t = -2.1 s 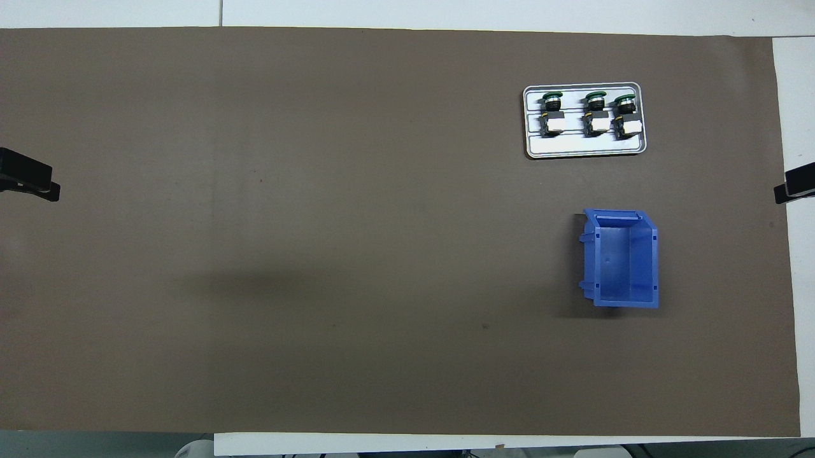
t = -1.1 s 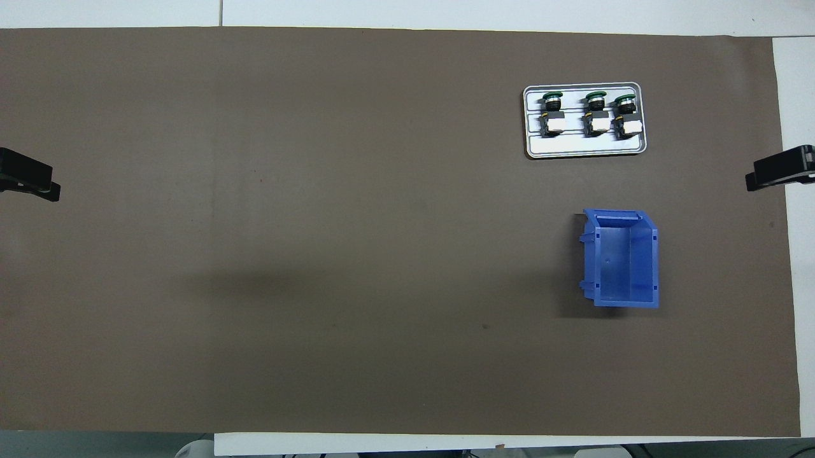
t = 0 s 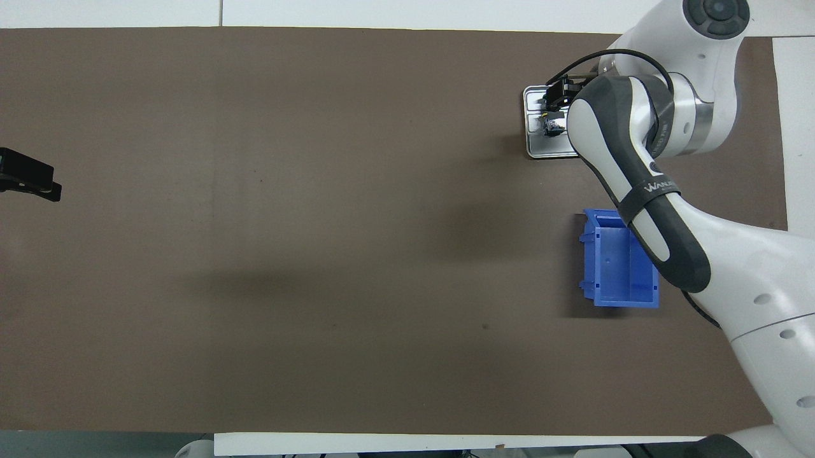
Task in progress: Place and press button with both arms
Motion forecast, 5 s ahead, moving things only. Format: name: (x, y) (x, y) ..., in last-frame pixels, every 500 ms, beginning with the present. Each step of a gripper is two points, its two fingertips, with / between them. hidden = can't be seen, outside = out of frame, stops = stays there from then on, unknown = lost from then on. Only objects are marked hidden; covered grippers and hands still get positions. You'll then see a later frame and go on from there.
green push button: (553, 114) (553, 114) hidden hidden hidden hidden hidden hidden hidden hidden (386, 223)
robot's right gripper: (602, 107)/(555, 108) (580, 111)/(539, 116) (570, 118)/(537, 123) (564, 122)/(545, 125) (537, 138)/(516, 136) (461, 197)/(442, 188) (430, 226)/(418, 210) (396, 228)/(392, 209) (383, 232)/(380, 213) (382, 239)/(376, 197) (459, 195)/(440, 146)

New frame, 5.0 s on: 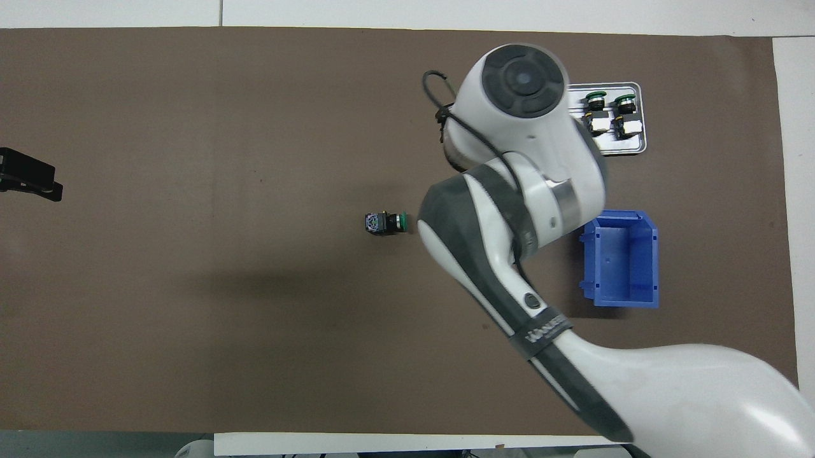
robot's left gripper: (51, 193)/outside (78, 189)/(5, 195) (142, 181)/(76, 208) (222, 184)/(174, 227) (320, 184)/(298, 233) (373, 184)/(367, 232) (393, 193)/(391, 238) (391, 192)/(391, 235) (390, 196)/(390, 237) (390, 202)/(390, 231) (390, 210)/(390, 226)
robot's right gripper: (459, 195)/(440, 146) (643, 167)/(595, 130) (806, 179)/(739, 167) outside/(758, 188) outside/(752, 189) stops

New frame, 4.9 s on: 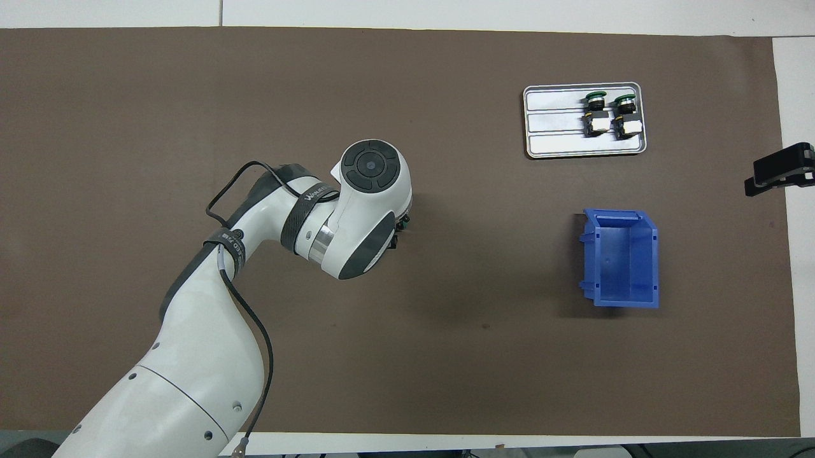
green push button: hidden hidden (362, 186) (348, 181) (355, 174) (359, 169) (356, 173) (352, 179) (348, 184) (348, 194) (349, 199)
robot's left gripper: (390, 207)/(390, 228) (390, 209)/(390, 224) (370, 177)/(370, 194) (351, 171)/(350, 188) (355, 156)/(355, 173) (363, 160)/(365, 178) (355, 168)/(355, 185) (361, 167)/(361, 184) (349, 167)/(349, 184) (351, 184)/(352, 201) (351, 188)/(353, 204)

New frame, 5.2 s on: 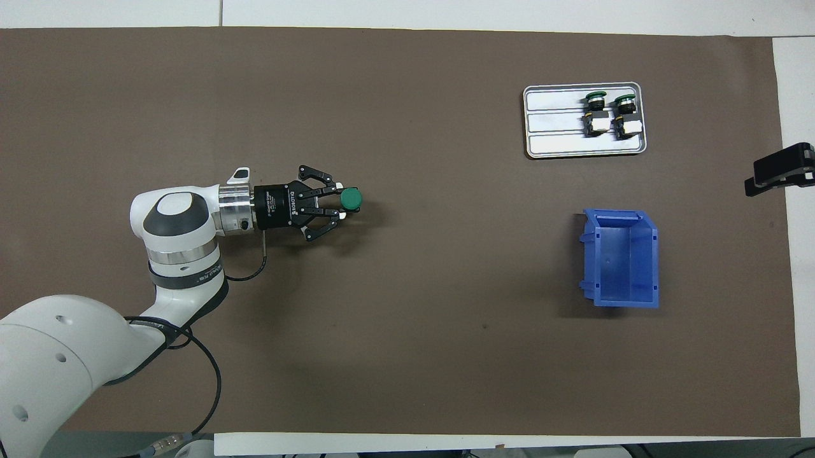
robot's left gripper: (353, 189)/(355, 206) (356, 194)/(358, 211) (362, 198)/(364, 215) (363, 199)/(365, 215) (362, 197)/(364, 216) (362, 195)/(364, 219) (361, 191)/(364, 221) (356, 184)/(361, 229) (355, 182)/(360, 228) (346, 183)/(350, 228) (327, 183)/(330, 228)

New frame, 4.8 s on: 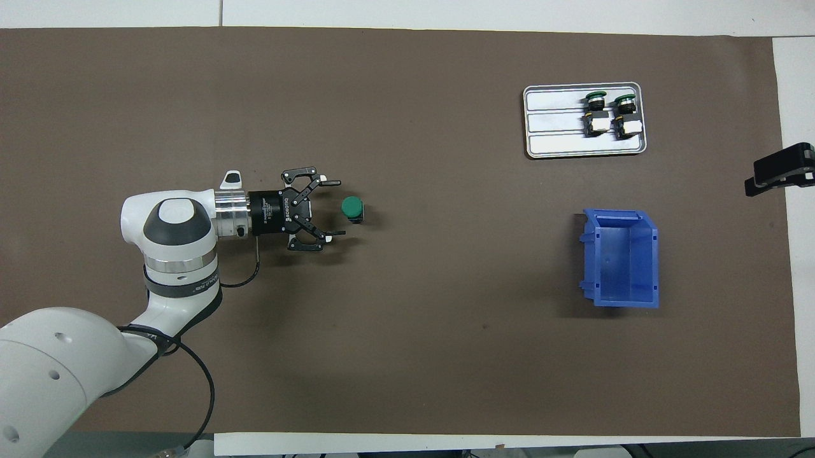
robot's left gripper: (337, 183)/(341, 228) (302, 178)/(303, 225) (267, 175)/(262, 224) (253, 175)/(236, 221) (244, 169)/(211, 208) (275, 178)/(240, 202) (315, 194)/(307, 198) (341, 194)/(340, 194) (344, 195)/(343, 195) stops

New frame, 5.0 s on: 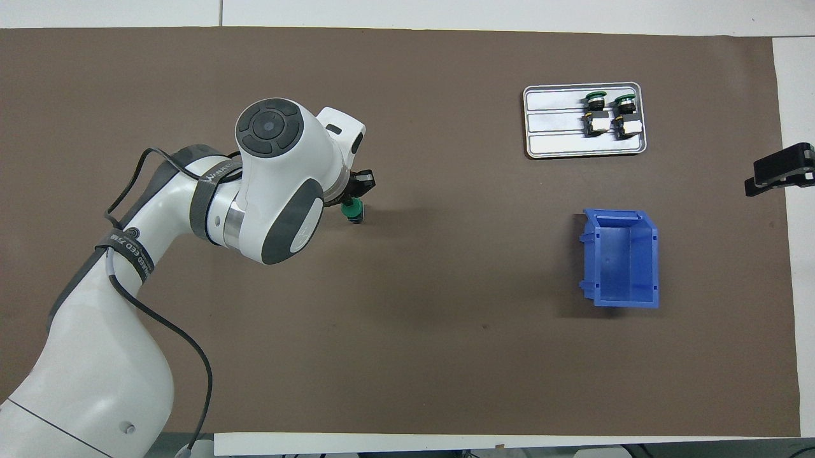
robot's left gripper: (347, 198)/(346, 198) (347, 197)/(346, 197) (333, 168)/(297, 183) (249, 160)/(199, 176) (149, 172)/(93, 184) (83, 190)/(15, 202) (63, 195)/outside (56, 194)/outside (54, 194)/outside (43, 195)/outside (50, 196)/outside

